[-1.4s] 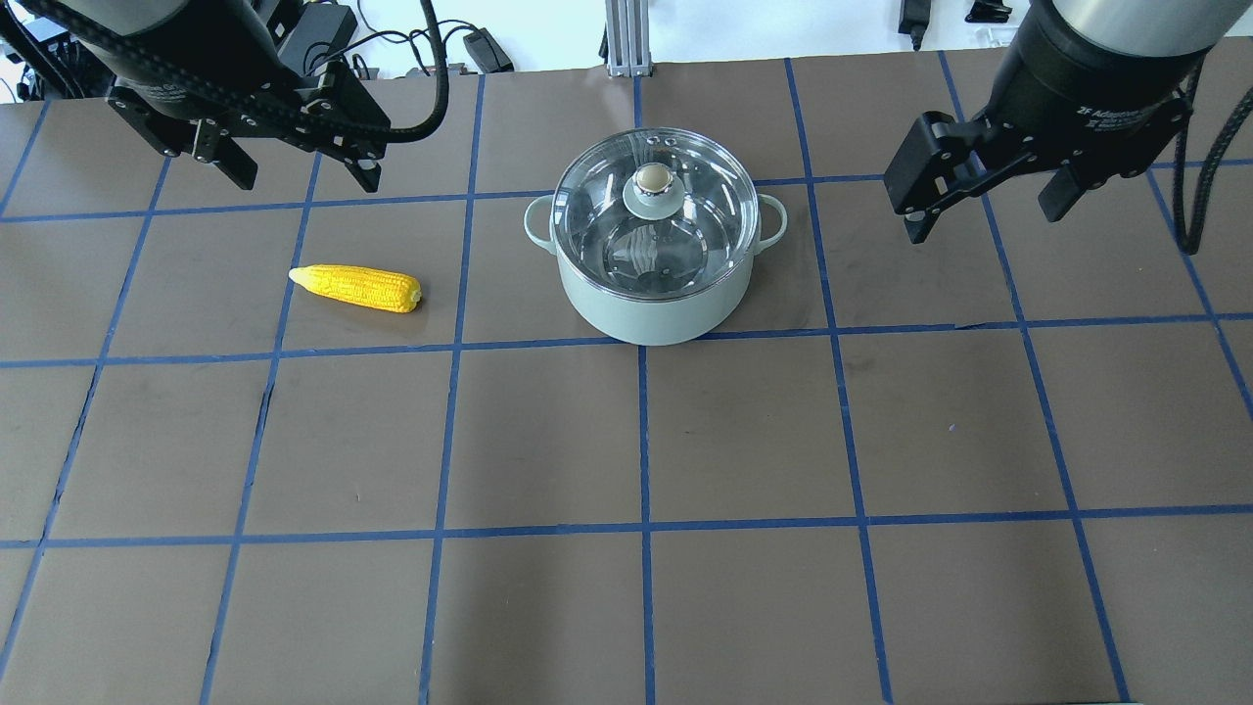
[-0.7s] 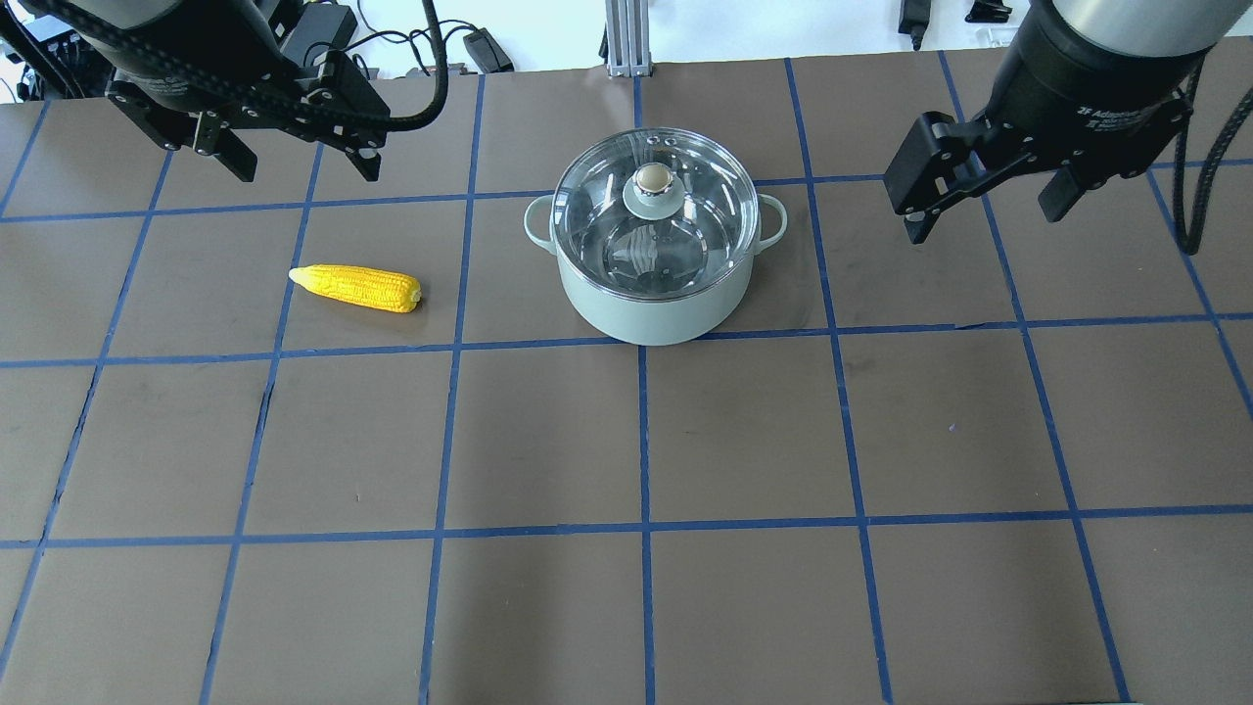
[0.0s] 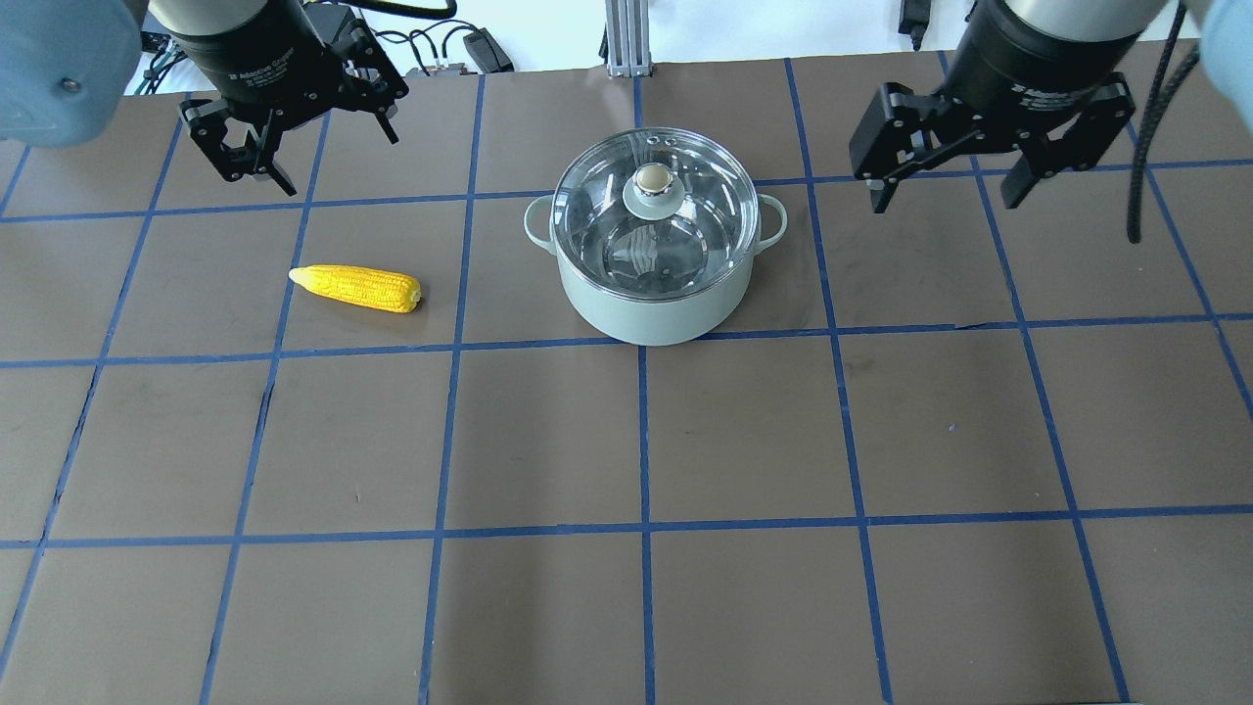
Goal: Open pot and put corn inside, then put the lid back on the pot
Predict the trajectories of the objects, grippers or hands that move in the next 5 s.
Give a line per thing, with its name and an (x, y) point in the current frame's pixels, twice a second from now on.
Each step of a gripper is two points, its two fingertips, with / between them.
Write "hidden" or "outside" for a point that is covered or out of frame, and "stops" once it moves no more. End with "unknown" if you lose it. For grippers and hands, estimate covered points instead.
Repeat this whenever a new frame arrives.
yellow corn cob: (358, 288) (358, 288) (358, 288) (358, 288) (358, 288) (358, 288) (358, 288) (358, 288) (358, 288) (354, 288) (327, 259)
glass pot lid with knob: (654, 211) (654, 211) (654, 211) (654, 211) (654, 211) (654, 211) (654, 201) (669, 176) (792, 184) (894, 233) (907, 236)
robot's left gripper: (295, 186)/(387, 138) (310, 192)/(365, 116) (272, 202)/(309, 126) (231, 211)/(251, 138) (281, 218)/(296, 153) (322, 236)/(333, 176) (350, 293)/(361, 239) (358, 308)/(370, 256) (364, 308)/(372, 271) (364, 299)/(367, 281) (328, 284)/(330, 264)
robot's right gripper: (885, 204)/(1005, 198) (709, 136)/(802, 142) (621, 151)/(701, 162) (620, 165)/(694, 171) (626, 174)/(694, 180) (632, 179)/(684, 183) (637, 175)/(678, 177) (646, 134)/(691, 136) (764, 131)/(820, 130) (866, 177)/(928, 175) (877, 180)/(939, 175)

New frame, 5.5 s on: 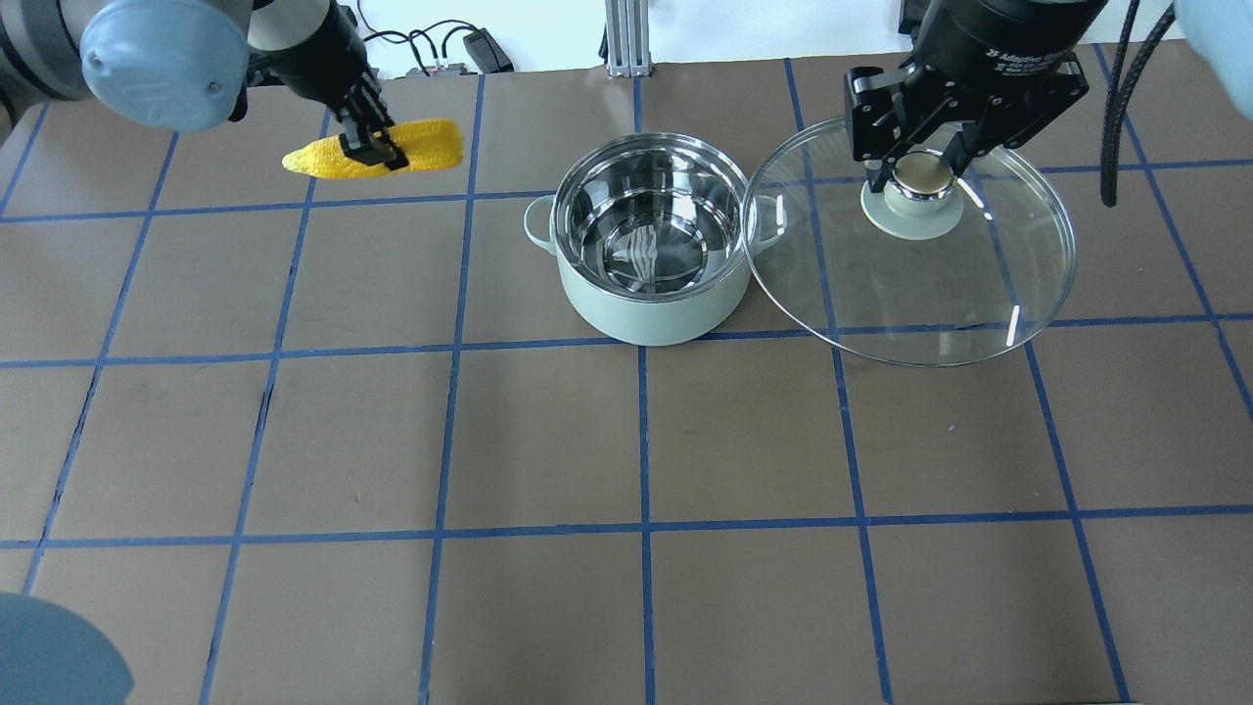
yellow corn cob: (376, 151) (516, 117) (589, 149) (617, 178) (642, 188) (651, 207) (653, 222) (655, 234) stops
glass pot lid with knob: (908, 239) (910, 241) (908, 243) (909, 243) (912, 243) (914, 243) (915, 230) (916, 212) (828, 172) (697, 176) (658, 195)
robot's left gripper: (401, 162)/(396, 138) (542, 114)/(533, 90) (611, 165)/(601, 145) (641, 188)/(632, 167) (666, 198)/(658, 177) (672, 202)/(658, 167) (659, 167)/(635, 97) (563, 150)/(551, 69) (350, 180)/(374, 92) (238, 224)/(309, 142) (215, 215)/(318, 162)
robot's right gripper: (875, 180)/(937, 176) (876, 182)/(938, 178) (874, 185)/(936, 181) (874, 185)/(936, 181) (874, 186)/(936, 181) (878, 186)/(940, 180) (879, 186)/(941, 181) (882, 169)/(942, 162) (825, 120)/(876, 112) (669, 135)/(714, 129) (631, 157)/(673, 155)

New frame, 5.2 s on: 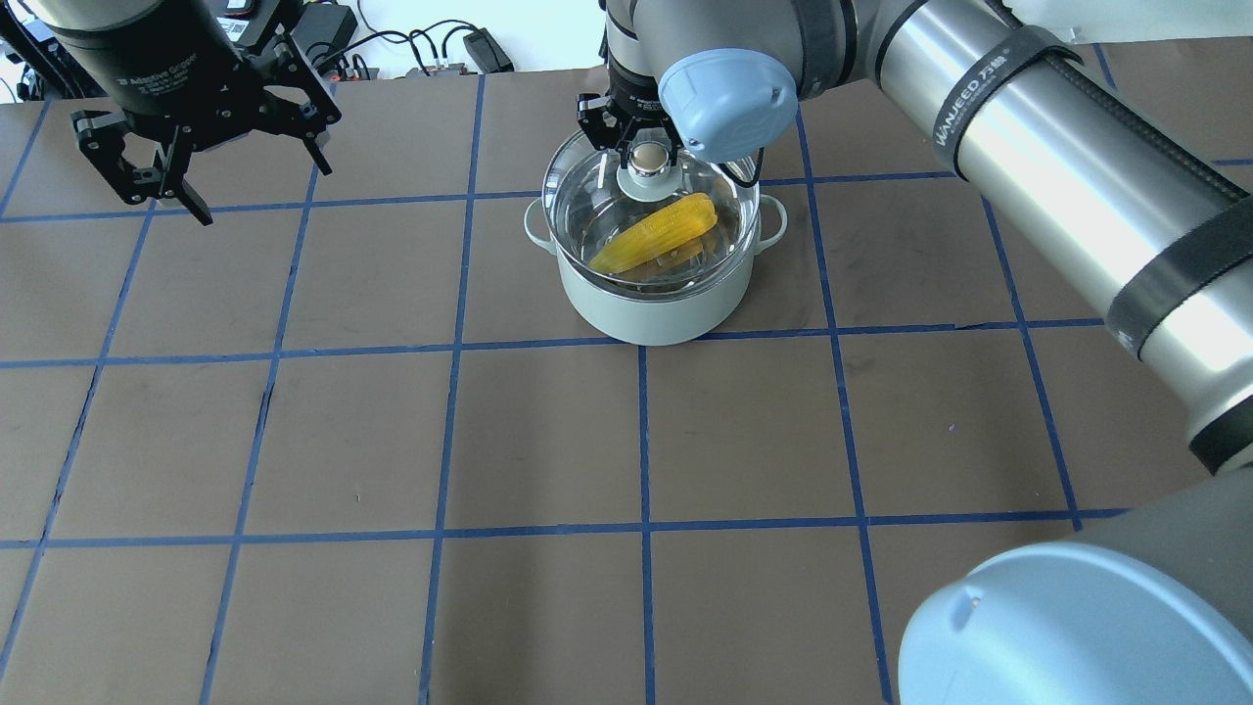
robot's left gripper: (212, 217)/(323, 177) (206, 200)/(321, 192) (206, 182)/(319, 179) (215, 167)/(326, 165) stops
robot's right gripper: (630, 164)/(672, 162) (633, 179)/(674, 177) (633, 182)/(674, 180) (636, 183)/(676, 180) (636, 183)/(676, 181) (635, 179)/(675, 177) (635, 182)/(675, 179) (635, 185)/(675, 183) (629, 181)/(686, 177) (660, 164)/(749, 160) (819, 235)/(936, 236)

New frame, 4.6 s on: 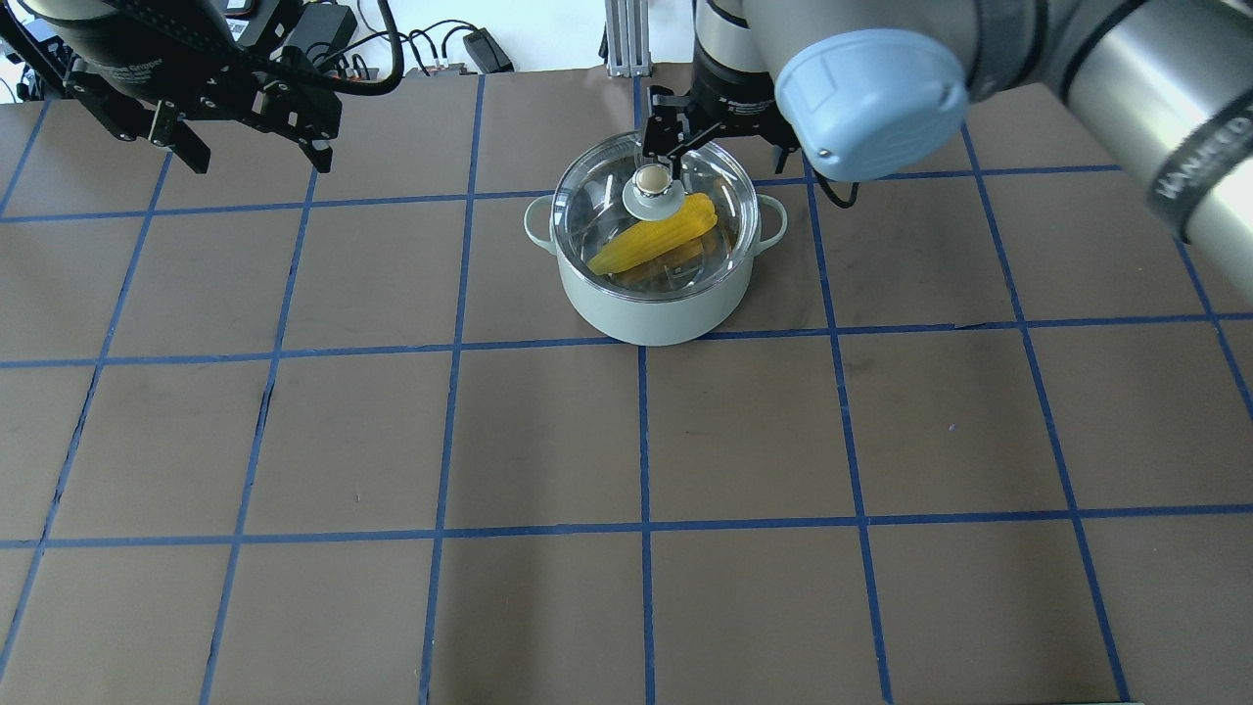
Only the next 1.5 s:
robot's right gripper: (682, 171)/(775, 166) (831, 245)/(950, 247) (855, 280)/(980, 277) (870, 260)/(994, 256)

